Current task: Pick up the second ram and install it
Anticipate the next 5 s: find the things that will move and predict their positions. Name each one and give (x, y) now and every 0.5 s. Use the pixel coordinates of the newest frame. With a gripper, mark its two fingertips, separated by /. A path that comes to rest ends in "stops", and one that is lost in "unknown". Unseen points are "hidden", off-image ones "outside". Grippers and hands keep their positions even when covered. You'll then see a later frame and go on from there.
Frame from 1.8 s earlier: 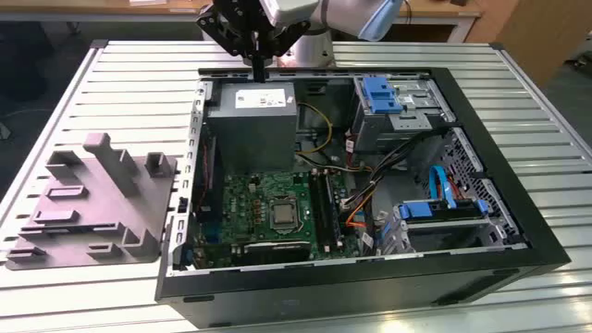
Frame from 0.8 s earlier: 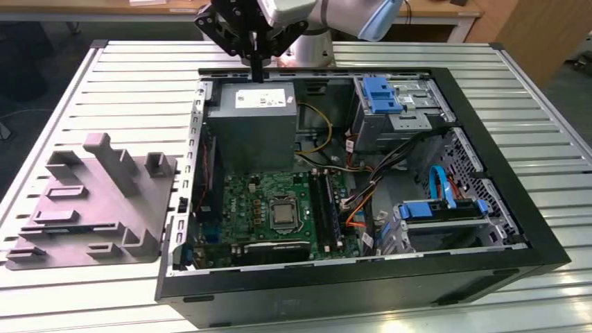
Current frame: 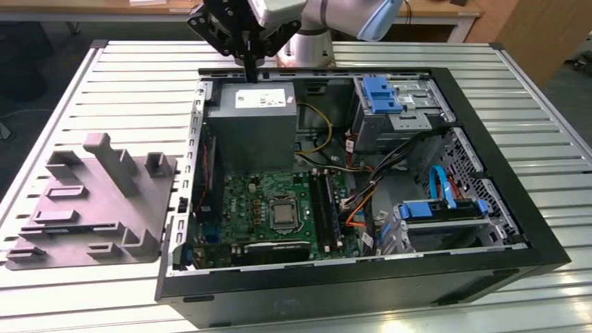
gripper: (254, 86)/(254, 86) (248, 86)/(248, 86) (238, 86)/(238, 86) (230, 86)/(230, 86) (223, 87)/(222, 87) (216, 87)/(216, 87) (210, 87)/(210, 87) (205, 88)/(205, 88) (200, 88)/(200, 88) (192, 89)/(192, 89) (183, 89)/(183, 89)

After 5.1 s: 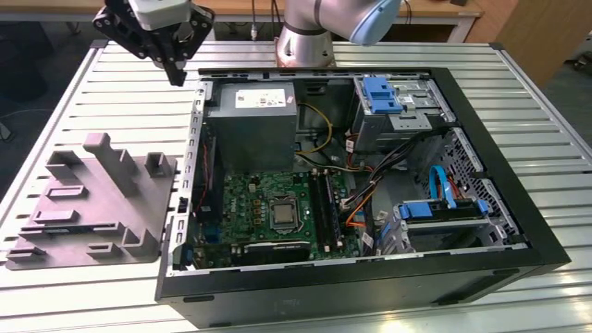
gripper: (182, 90)/(182, 90) (175, 90)/(175, 90) (169, 91)/(168, 91) (162, 92)/(162, 92) (153, 93)/(153, 93) (142, 94)/(142, 94) (131, 94)/(131, 94) (119, 95)/(119, 95) (108, 95)/(107, 95) (98, 96)/(97, 96) (88, 96)/(88, 96)

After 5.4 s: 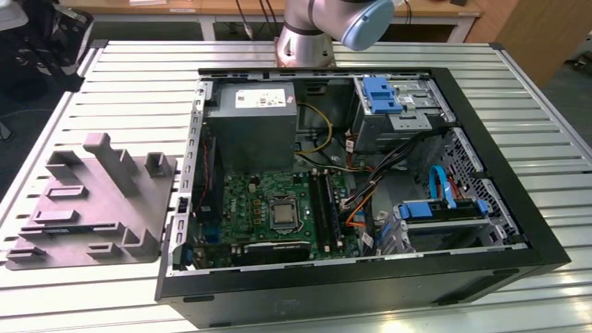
gripper: (79, 97)/(79, 97) (68, 97)/(68, 97) (60, 100)/(60, 100) (54, 104)/(54, 104) (54, 104)/(54, 104) (55, 106)/(55, 106) (55, 108)/(55, 108) (53, 111)/(53, 111) (52, 114)/(52, 114) (50, 117)/(50, 117) (47, 122)/(47, 122)

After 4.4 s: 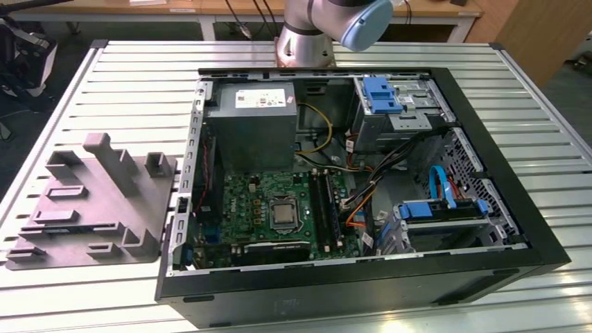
gripper: (51, 117)/(51, 117) (48, 121)/(48, 121) (44, 125)/(44, 125) (40, 130)/(40, 130) (36, 135)/(36, 135) (33, 139)/(32, 139) (31, 144)/(30, 144) (29, 149)/(29, 149) (27, 155)/(27, 155) (25, 162)/(25, 162) (25, 168)/(25, 168)

